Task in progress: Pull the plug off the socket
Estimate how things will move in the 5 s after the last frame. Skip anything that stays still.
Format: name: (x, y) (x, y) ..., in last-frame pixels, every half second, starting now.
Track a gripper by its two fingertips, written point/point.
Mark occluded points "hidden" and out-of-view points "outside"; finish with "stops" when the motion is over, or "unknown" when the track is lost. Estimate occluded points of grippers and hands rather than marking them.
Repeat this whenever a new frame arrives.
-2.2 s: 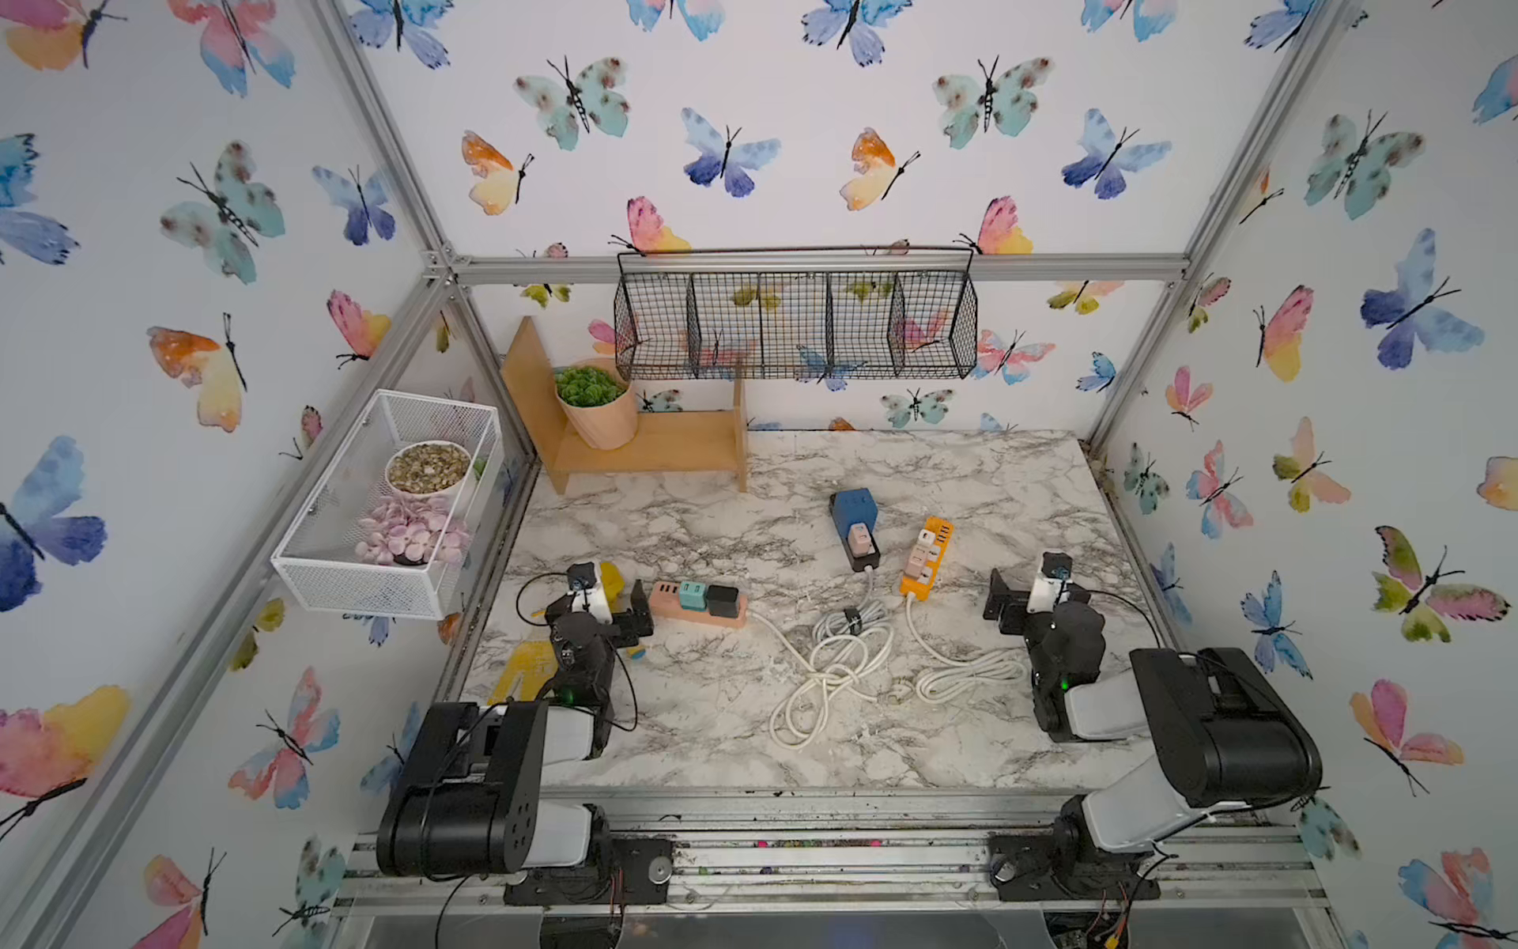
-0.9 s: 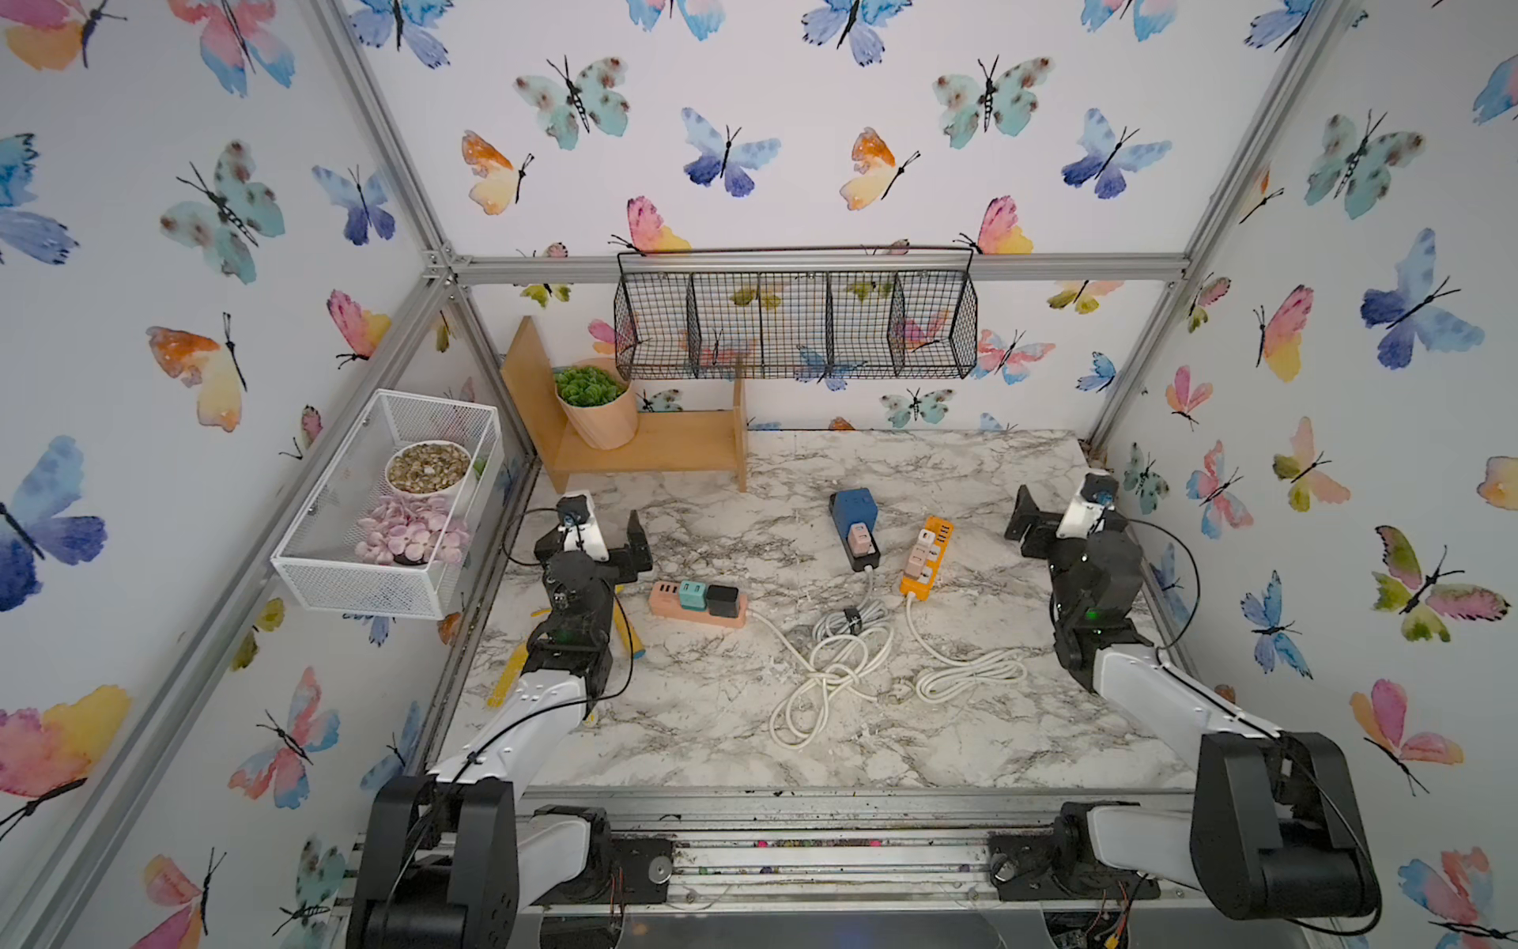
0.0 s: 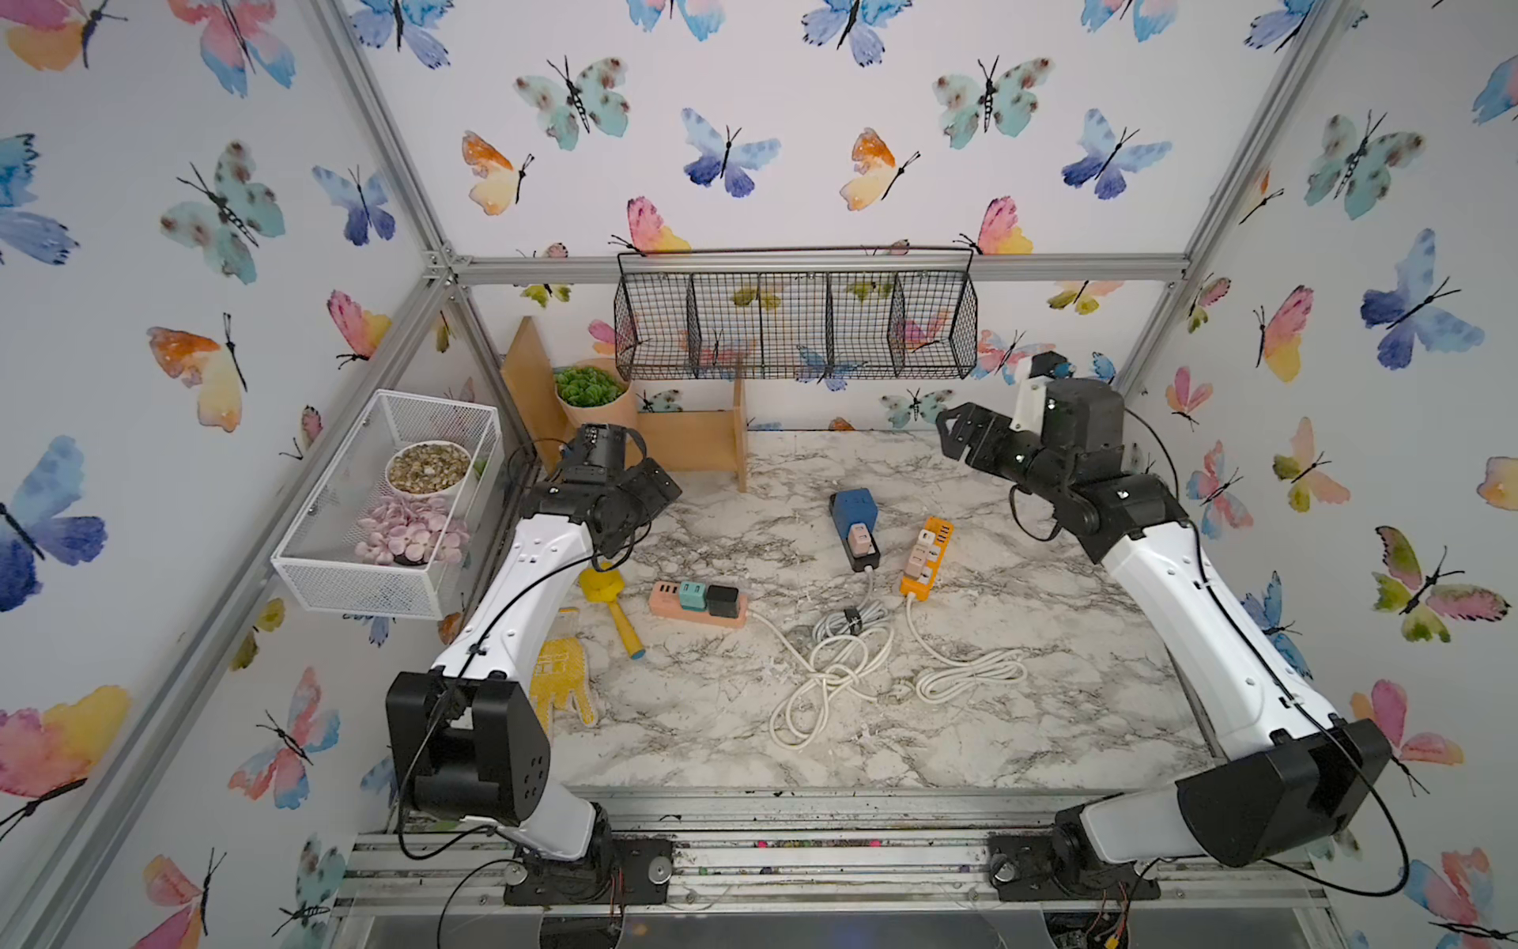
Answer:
pink power strip: (697, 605) (697, 605) (697, 605) (697, 605) (697, 605) (710, 614) (733, 627) (721, 592) (733, 598) stops
black plug adapter: (721, 600) (721, 600) (721, 600) (721, 600) (721, 600) (732, 612) (754, 625) (740, 592) stops
teal plug adapter: (693, 595) (693, 595) (693, 595) (693, 595) (693, 595) (703, 604) (723, 616) (712, 582) stops
white coiled cord: (823, 681) (823, 681) (823, 681) (823, 681) (823, 681) (828, 696) (843, 713) (823, 685) (832, 700) stops
left gripper: (640, 467)/(678, 491) (631, 595)/(662, 566) (644, 603)/(664, 580) (650, 607)/(664, 584) (652, 614)/(664, 588) (665, 618)/(679, 592) (686, 627)/(702, 601) (678, 590)/(693, 566) (685, 594)/(705, 568) (685, 584)/(706, 561) (691, 580)/(709, 559)
right gripper: (937, 420)/(951, 456) (837, 500)/(852, 537) (828, 531)/(844, 569) (788, 550)/(805, 578) (780, 548)/(799, 577) (791, 562)/(810, 591) (804, 593)/(825, 624) (800, 596)/(822, 627) (783, 601)/(807, 630) (772, 606)/(797, 634) (753, 603)/(779, 631)

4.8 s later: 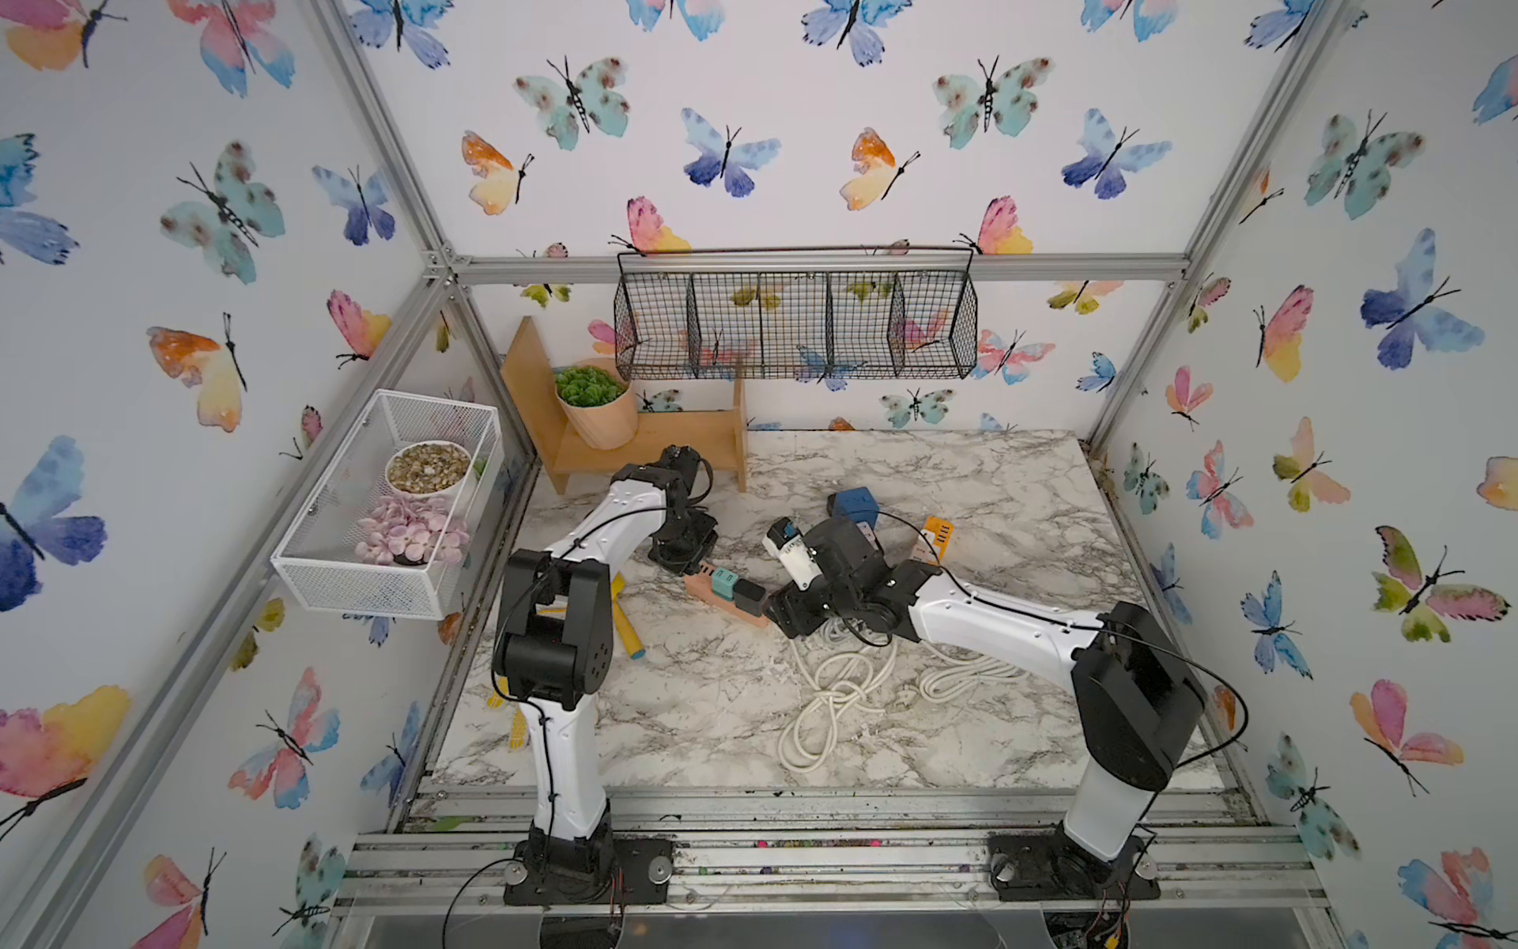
black plug adapter: (750, 598) (750, 598) (750, 598) (750, 597) (751, 595) (753, 587) (757, 565) (754, 631) (719, 683) stops
left gripper: (690, 577)/(709, 555) (693, 586)/(709, 567) (693, 586)/(709, 567) (693, 586)/(709, 567) (693, 586)/(709, 567) (693, 586)/(712, 565) (693, 584)/(721, 558) (688, 539)/(728, 498) (659, 581)/(702, 548) (648, 622)/(681, 609) (649, 622)/(683, 600)
right gripper: (761, 607)/(788, 636) (738, 593)/(761, 622) (738, 595)/(759, 622) (738, 594)/(757, 615) (739, 591)/(758, 612) (741, 583)/(760, 604) (745, 562)/(764, 584) (757, 622)/(768, 645) (726, 671)/(731, 698) (718, 677)/(726, 701) (715, 656)/(727, 682)

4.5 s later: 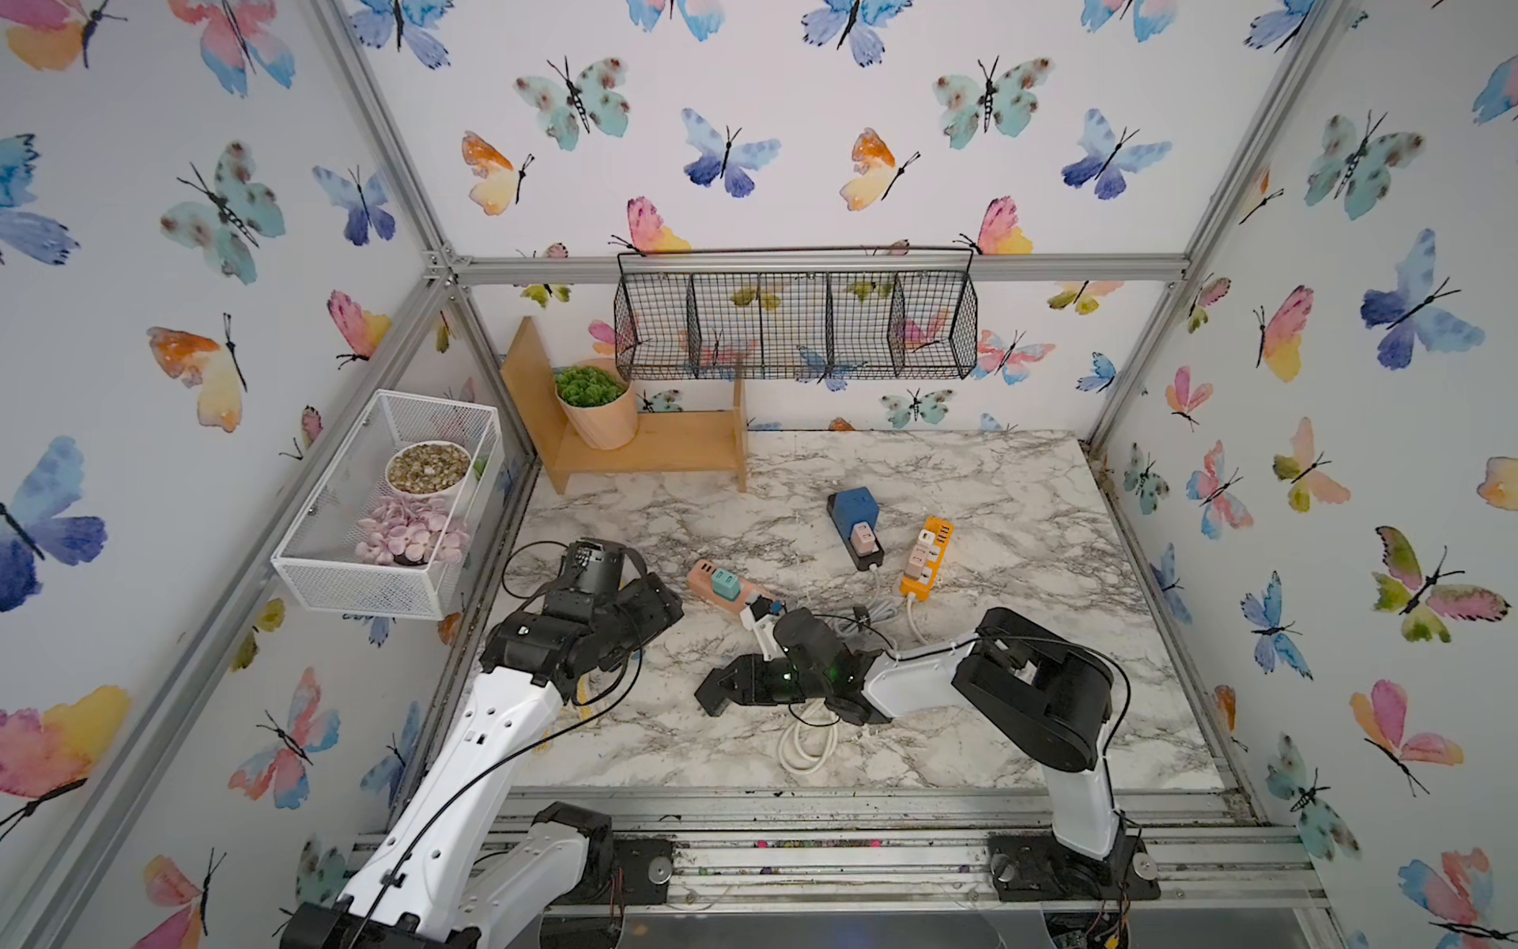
left gripper: (648, 622)/(681, 610) (649, 622)/(683, 600) (650, 622)/(686, 591) (664, 584)/(697, 553) (683, 577)/(707, 550) (687, 582)/(709, 558) stops
right gripper: (719, 679)/(726, 702) (715, 657)/(727, 683) (712, 636)/(728, 664) (719, 605)/(740, 638) (726, 584)/(750, 617) (714, 586)/(738, 617) (712, 584)/(733, 611) (712, 584)/(731, 606) (712, 584)/(731, 603) (724, 565)/(743, 587) (730, 573)/(749, 598)

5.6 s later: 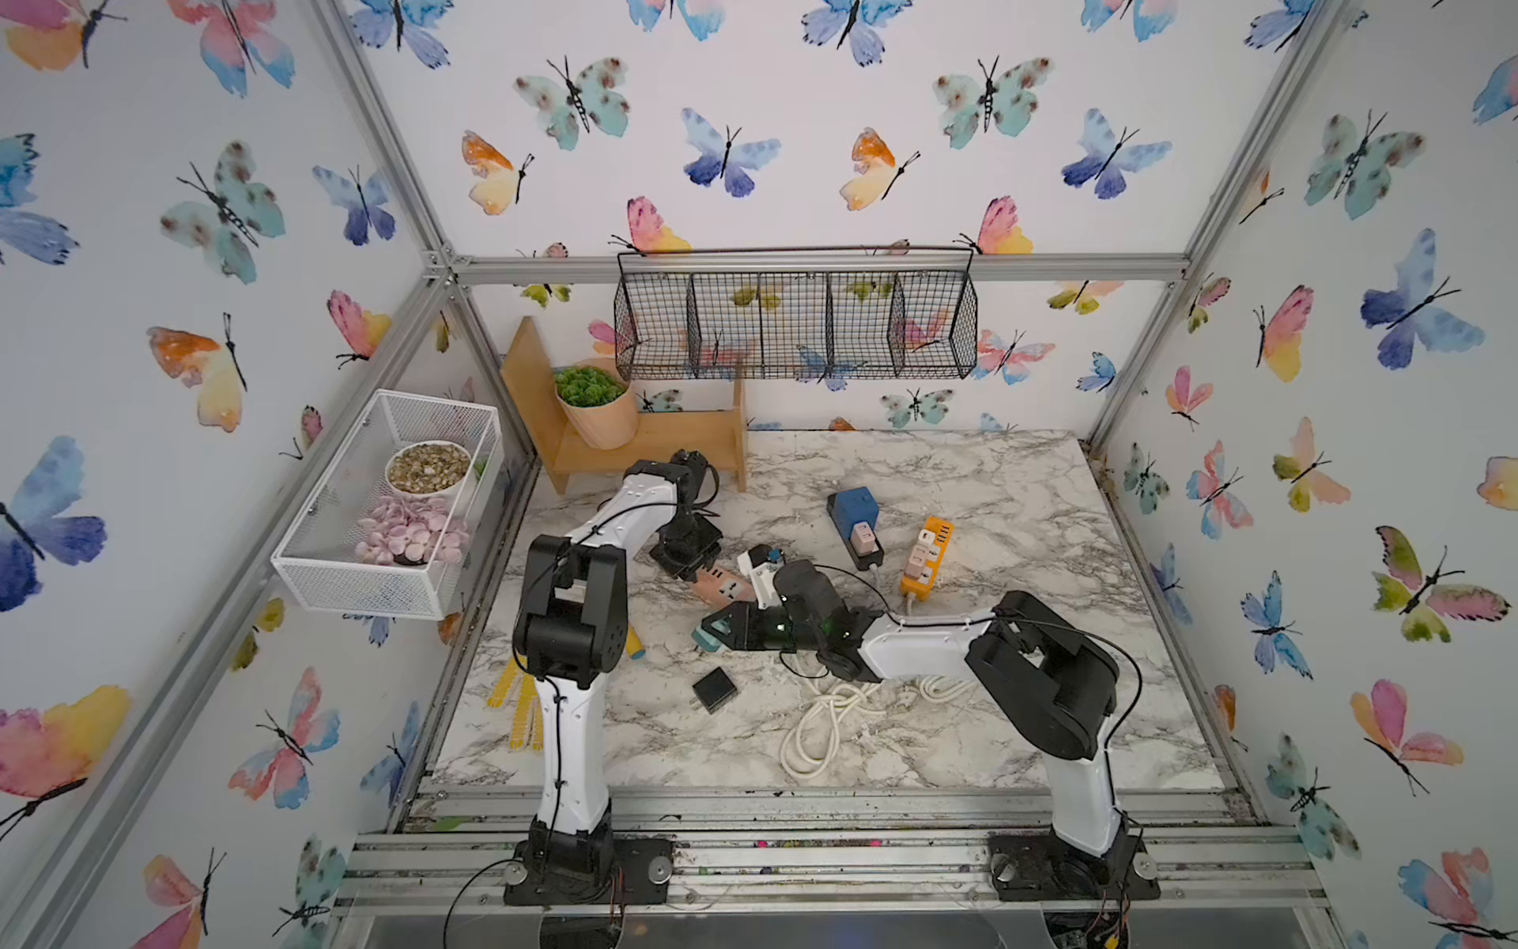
pink power strip: (733, 598) (733, 598) (733, 598) (733, 598) (733, 598) (733, 598) (726, 592) (690, 558) (646, 519) (631, 505) (631, 505)
white coiled cord: (832, 705) (832, 705) (832, 705) (832, 705) (832, 705) (832, 705) (826, 690) (791, 622) (748, 570) (740, 556) (738, 558)
left gripper: (693, 584)/(709, 565) (693, 584)/(709, 565) (693, 584)/(709, 565) (690, 582)/(716, 558) (712, 579)/(749, 553) (738, 605)/(770, 584) (744, 648)/(765, 631) (730, 637)/(751, 621) (689, 596)/(711, 580) (698, 597)/(719, 581) (712, 584)/(733, 567)
right gripper: (702, 624)/(719, 648) (688, 633)/(705, 657) (688, 631)/(707, 657) (697, 606)/(712, 636) (764, 610)/(771, 645) (831, 648)/(838, 678) (842, 666)/(858, 680) (809, 594)/(826, 610) (761, 546)/(778, 563) (750, 531)/(769, 548) (754, 496)/(780, 515)

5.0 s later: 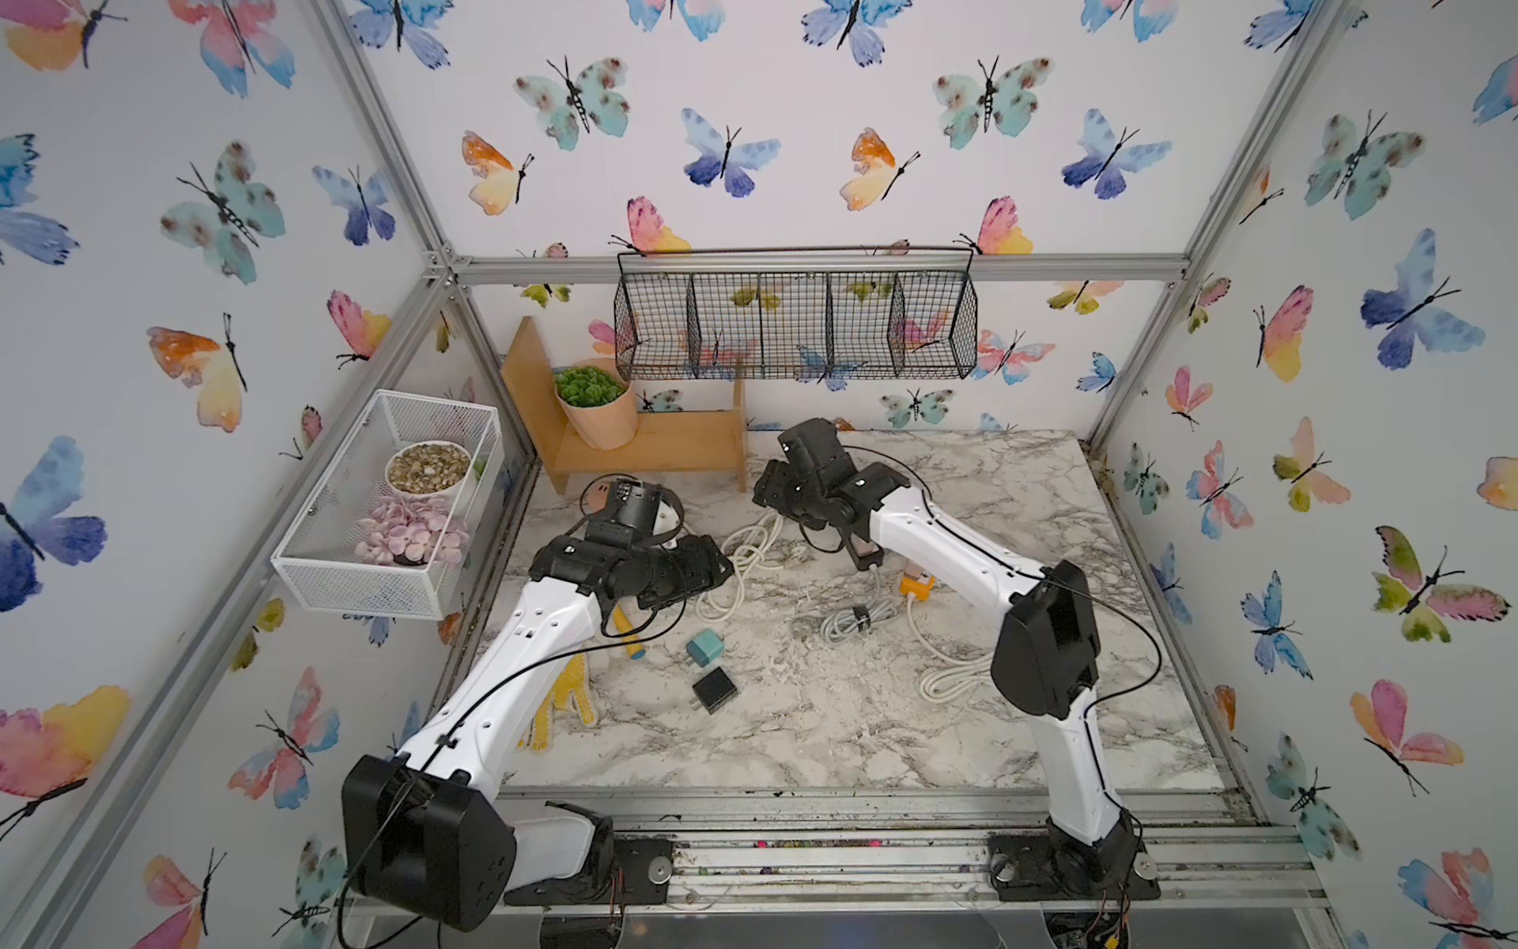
black power strip with blue and pink plugs: (856, 529) (856, 529) (856, 530) (853, 538) (838, 568) (833, 579) (832, 581) (832, 581) (832, 581) (847, 584) (847, 586)
grey bundled cord: (842, 626) (842, 626) (838, 631) (814, 655) (782, 690) stops
left gripper: (712, 584)/(733, 567) (846, 627)/(863, 599) (867, 645)/(888, 617) (844, 670)/(865, 647) (805, 713)/(826, 689) (806, 709)/(833, 677) (805, 650)/(827, 617) (807, 588)/(819, 557) (816, 543)/(821, 512) (832, 562)/(842, 534) (818, 560)/(823, 527)
right gripper: (754, 496)/(780, 515) (902, 505)/(927, 522) (926, 532)/(950, 544) (938, 536)/(962, 550) (931, 548)/(955, 560) (927, 558)/(952, 570) (899, 534)/(928, 549) (876, 513)/(909, 531) (866, 510)/(901, 529) (878, 522)/(916, 543) (863, 520)/(904, 543)

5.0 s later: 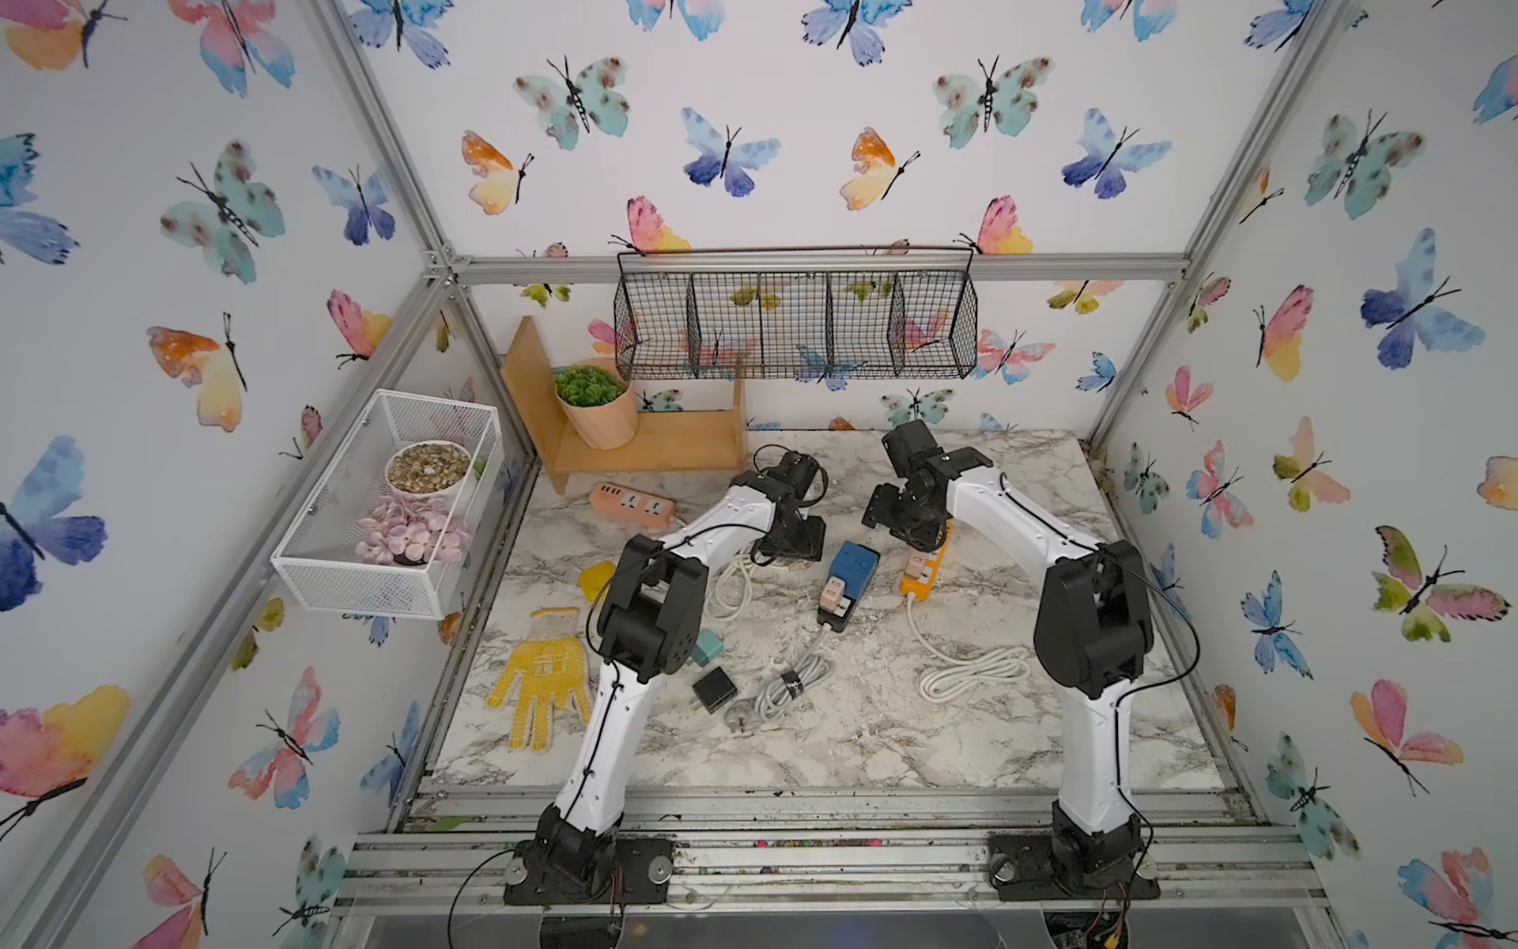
black power strip with blue and pink plugs: (847, 586) (847, 586) (848, 590) (849, 595) (863, 633) (870, 648) stops
grey bundled cord: (778, 693) (778, 693) (777, 696) (776, 700) (761, 726) stops
left gripper: (818, 560)/(823, 527) (804, 540)/(809, 503) (798, 539)/(803, 500) (797, 543)/(802, 503) (795, 546)/(799, 505) (797, 568)/(804, 527) (813, 614)/(830, 574) (806, 683)/(832, 645) (828, 702)/(849, 669) stops
right gripper: (863, 520)/(904, 543) (842, 526)/(892, 559) (842, 541)/(888, 573) (849, 555)/(887, 581) (870, 598)/(901, 624) (882, 609)/(915, 641) (882, 591)/(920, 636) (885, 610)/(913, 641) stops

